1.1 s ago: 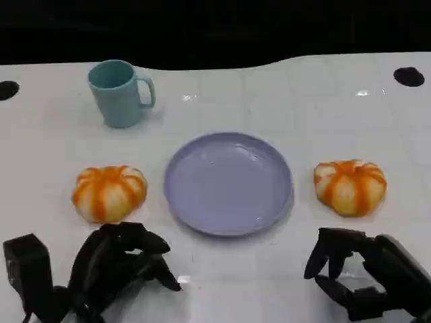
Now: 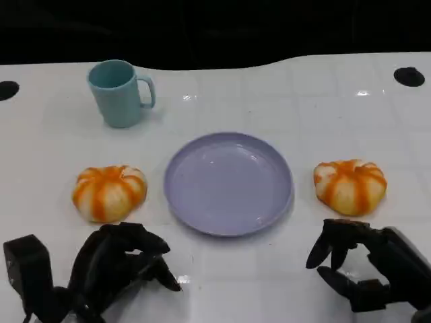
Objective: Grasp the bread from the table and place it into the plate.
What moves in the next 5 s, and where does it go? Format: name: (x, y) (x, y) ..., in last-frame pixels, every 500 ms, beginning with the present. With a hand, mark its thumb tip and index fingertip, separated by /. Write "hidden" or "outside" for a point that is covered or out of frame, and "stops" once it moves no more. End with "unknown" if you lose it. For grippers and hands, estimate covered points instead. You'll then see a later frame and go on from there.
round bread with orange stripes: (350, 188) (350, 188) (350, 188) (350, 188) (350, 188) (349, 184) (350, 181) (329, 176) (289, 170) (250, 163) (239, 176)
right robot hand: (319, 269)/(308, 267) (337, 239)/(317, 210) (351, 221)/(324, 172) (357, 219)/(327, 162) (357, 220)/(328, 163) (351, 212)/(327, 164) (351, 207)/(333, 168) (331, 204)/(312, 168) (295, 196)/(272, 162) (259, 189)/(231, 155) (254, 191)/(226, 149)

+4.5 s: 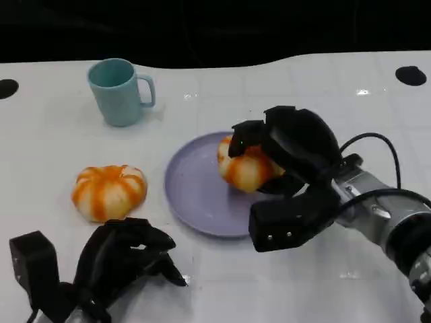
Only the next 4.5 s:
round bread with orange stripes: (250, 163) (239, 176) (229, 189) (220, 200) stops
right robot hand: (259, 189)/(231, 155) (254, 191)/(226, 149) (249, 193)/(221, 142) (248, 196)/(220, 140) (260, 201)/(239, 157) (281, 212)/(270, 197) (297, 234)/(286, 224) (312, 256)/(301, 252) (322, 269)/(310, 268) (323, 269)/(311, 269)

